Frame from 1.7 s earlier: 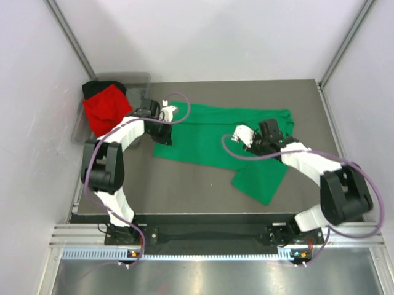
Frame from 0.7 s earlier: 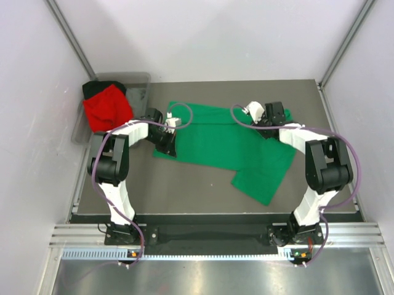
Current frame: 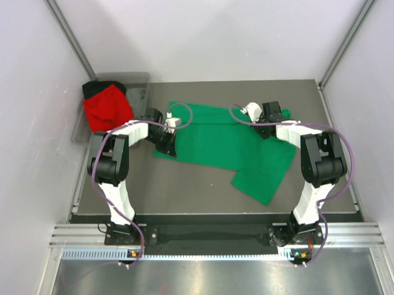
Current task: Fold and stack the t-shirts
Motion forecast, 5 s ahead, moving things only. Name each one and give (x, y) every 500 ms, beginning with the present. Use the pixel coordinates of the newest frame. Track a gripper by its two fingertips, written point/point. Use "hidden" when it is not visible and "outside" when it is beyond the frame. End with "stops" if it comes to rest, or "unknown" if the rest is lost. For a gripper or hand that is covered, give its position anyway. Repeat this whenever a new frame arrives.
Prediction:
robot's left gripper: (177, 157)/(177, 157) (177, 157)/(177, 157) (177, 157)/(177, 157) (177, 157)/(177, 157) (177, 157)/(177, 157) (177, 157)/(177, 157) (177, 157)/(177, 157) (176, 157)/(176, 157) (175, 129)/(178, 130) (175, 119)/(178, 120) (175, 119)/(178, 120)
robot's right gripper: (261, 133)/(262, 132) (266, 127)/(266, 127) (268, 120)/(271, 117) (260, 134)/(262, 132) (259, 128)/(262, 125) (260, 125)/(261, 123) (259, 124)/(259, 124) (255, 129)/(259, 125) (279, 113)/(284, 111) (287, 109)/(292, 107) (286, 112)/(287, 111)

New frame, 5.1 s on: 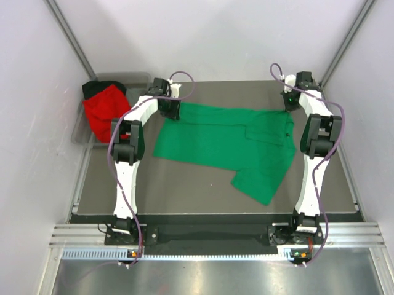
robot's left gripper: (175, 119)/(179, 120) (172, 120)/(176, 120) (164, 112)/(170, 114) (157, 123)/(164, 126) (153, 137)/(159, 141) (153, 140)/(160, 143) (153, 143)/(159, 146) (152, 143)/(159, 146) (153, 147)/(160, 150) (154, 156)/(161, 159) (157, 154)/(161, 155)
robot's right gripper: (287, 112)/(287, 112) (289, 107)/(289, 107) (293, 112)/(302, 110) (296, 129)/(304, 124) (281, 187)/(281, 179) (271, 199)/(270, 192) (272, 198)/(270, 191) (273, 201)/(271, 195) (271, 194)/(271, 193) (272, 190)/(272, 190) (272, 189)/(272, 189)

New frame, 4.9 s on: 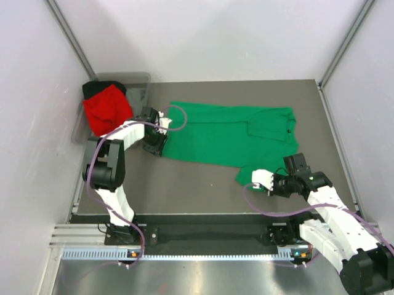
green t-shirt: (236, 141) (236, 140) (235, 132) (233, 127) (233, 126) (233, 125) (233, 125) (233, 125) (233, 125) (233, 125) (234, 129)
robot's left gripper: (156, 154)/(161, 156) (160, 154)/(160, 154) (161, 139)/(161, 139) (164, 126)/(164, 126) (165, 123)/(165, 123) (165, 120)/(165, 120) (157, 116)/(164, 119) (159, 128)/(165, 133) (161, 132)/(167, 136) (165, 133)/(166, 133) (164, 140)/(164, 140)
robot's right gripper: (272, 189)/(272, 189) (278, 181)/(278, 181) (290, 141)/(290, 141) (290, 114)/(290, 114) (288, 109)/(288, 109) (286, 103)/(288, 102) (286, 106)/(292, 102) (290, 136)/(296, 132) (294, 147)/(300, 144) (293, 152)/(296, 151) (299, 155)/(299, 155)

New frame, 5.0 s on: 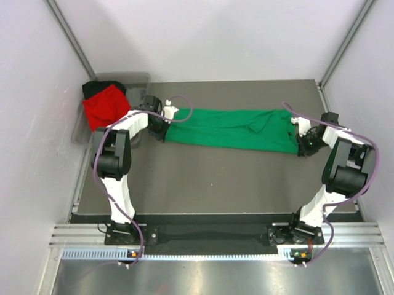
green t-shirt: (234, 130) (233, 138) (232, 147) stops
robot's left gripper: (164, 141)/(164, 141) (159, 159)/(160, 160) (153, 153)/(159, 157) (167, 159)/(170, 162) (170, 159)/(173, 162) (170, 159)/(173, 161) (169, 160)/(172, 163) (168, 160)/(172, 163) (161, 146)/(167, 154) (163, 155)/(168, 162) (163, 159)/(169, 164)
robot's right gripper: (299, 156)/(300, 155) (307, 170)/(308, 169) (309, 157)/(316, 153) (273, 149)/(276, 146) (259, 148)/(262, 145) (259, 149)/(262, 146) (259, 148)/(260, 148) (256, 130)/(257, 129) (257, 133)/(262, 127) (255, 155)/(257, 153) (253, 152)/(256, 150)

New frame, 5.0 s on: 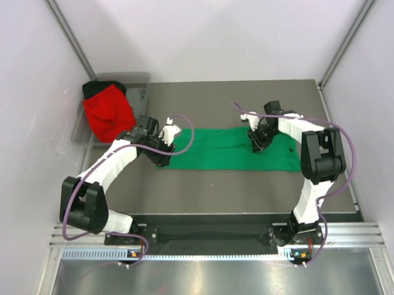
green t-shirt: (232, 149) (232, 149) (232, 149) (232, 149) (232, 149) (234, 150) (235, 151) (235, 147) (224, 146) stops
robot's left gripper: (163, 159)/(169, 164) (162, 159)/(168, 166) (157, 154)/(162, 165) (161, 162)/(166, 171) (165, 165)/(165, 165) (168, 174)/(168, 174) (167, 176)/(167, 176) (178, 191)/(178, 191) (203, 199)/(203, 199) (224, 206)/(224, 206) (233, 192)/(234, 209)
robot's right gripper: (253, 152)/(256, 149) (245, 125)/(248, 122) (257, 146)/(262, 139) (274, 155)/(282, 149) (285, 152)/(294, 150) (286, 147)/(296, 145) (291, 145)/(292, 145) (280, 121)/(281, 121) (252, 98)/(252, 98) (245, 88)/(246, 88) (238, 83)/(250, 75)

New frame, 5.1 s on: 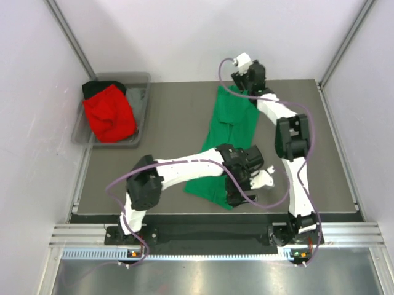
green t-shirt: (226, 148) (226, 148) (226, 148) (226, 148) (226, 146) (228, 138) (231, 131) (232, 128) (233, 127) stops
robot's left gripper: (234, 187)/(235, 207) (188, 148)/(199, 154) (179, 164)/(187, 163) (183, 181)/(189, 180) (187, 184)/(192, 184) (190, 179)/(190, 179) (197, 146)/(197, 146) (205, 137)/(205, 137) (210, 128)/(210, 128) (211, 123)/(212, 123) (198, 131)/(206, 132)
robot's right gripper: (241, 80)/(255, 72) (247, 128)/(259, 127) (237, 189)/(246, 194) (233, 199)/(238, 202) (232, 202)/(236, 204) (232, 194)/(232, 194) (241, 169)/(241, 169) (247, 155)/(247, 155) (247, 144)/(247, 144) (246, 136)/(251, 138) (249, 137)/(256, 139)

